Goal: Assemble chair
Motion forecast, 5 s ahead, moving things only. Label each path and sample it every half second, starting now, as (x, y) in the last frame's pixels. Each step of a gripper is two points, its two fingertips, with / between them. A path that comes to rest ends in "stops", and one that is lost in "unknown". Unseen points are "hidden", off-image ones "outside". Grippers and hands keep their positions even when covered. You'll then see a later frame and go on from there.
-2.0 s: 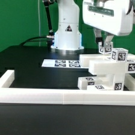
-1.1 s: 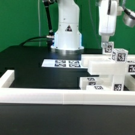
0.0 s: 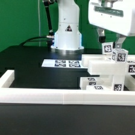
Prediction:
white tagged cube nut: (108, 48) (108, 48) (108, 48) (108, 48) (108, 48) (108, 48) (109, 48) (109, 48) (111, 48) (113, 48) (116, 49)
gripper: (104, 43)/(115, 48) (104, 43)/(124, 47) (102, 43)/(125, 45) (101, 41)/(124, 41) (99, 46)/(122, 47) (103, 46)/(117, 46) (105, 46)/(115, 46) (106, 46)/(115, 47) (108, 46)/(114, 47) (111, 46)/(114, 47) (112, 46)/(115, 47)

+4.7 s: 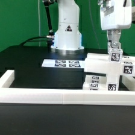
white chair assembly: (112, 71) (112, 71) (112, 71) (112, 71) (112, 71) (112, 71) (111, 71) (111, 71) stops
gripper: (112, 46)/(114, 47) (111, 46)/(117, 47) (110, 47)/(127, 48) (107, 48)/(129, 49) (102, 48)/(126, 49) (109, 48)/(119, 49) (109, 48)/(119, 49) (111, 48)/(120, 49) (112, 48)/(119, 49) (114, 48)/(119, 49) (109, 48)/(126, 50)

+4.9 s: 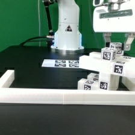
gripper: (110, 48)/(125, 50) (107, 48)/(128, 49) (104, 48)/(128, 49) (103, 48)/(126, 49) (109, 48)/(120, 49) (109, 48)/(120, 49) (110, 48)/(120, 49) (112, 48)/(120, 49) (113, 48)/(120, 49) (109, 48)/(130, 49) (107, 48)/(131, 49)

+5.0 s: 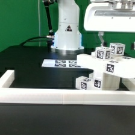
white tagged cube nut: (117, 49) (117, 49) (117, 49) (117, 49) (118, 49) (119, 49) stops
gripper: (107, 48)/(131, 49) (106, 48)/(128, 49) (112, 48)/(122, 49) (112, 48)/(122, 49) (113, 48)/(122, 49) (115, 48)/(122, 49) (114, 48)/(125, 49) (113, 47)/(133, 49) (111, 48)/(134, 49) (109, 48)/(132, 49) (113, 48)/(126, 49)

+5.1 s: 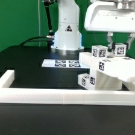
white tagged cube nut: (119, 50) (119, 50) (119, 50) (120, 50) (121, 50) (122, 50) (123, 50) (124, 50) (124, 50) (124, 50) (122, 50)
white chair assembly: (108, 69) (108, 69) (108, 69) (108, 69) (109, 69) (109, 69) (110, 69) (111, 69) (111, 69) (111, 69) (110, 69)
gripper: (113, 48)/(125, 49) (114, 48)/(124, 49) (114, 48)/(125, 49) (115, 48)/(125, 49) (117, 48)/(125, 49) (119, 48)/(125, 49) (122, 48)/(125, 49) (121, 48)/(129, 49) (118, 48)/(134, 49) (114, 48)/outside (110, 48)/(133, 50)

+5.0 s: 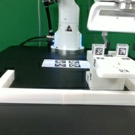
white tagged cube nut: (122, 50) (122, 50) (121, 50) (122, 51) (123, 51) (125, 51) (127, 51) stops
white chair assembly: (110, 69) (109, 69) (109, 68) (110, 68) (111, 68) (112, 69) (114, 69) (115, 69) stops
gripper: (110, 48)/(133, 50) (116, 49)/(127, 49) (116, 49)/(127, 49) (117, 48)/(127, 49) (119, 48)/(127, 49) (121, 48)/(127, 49) (124, 48)/(127, 49) (127, 48)/(127, 49) (128, 48)/(128, 49) (127, 47)/(133, 49) (123, 47)/outside

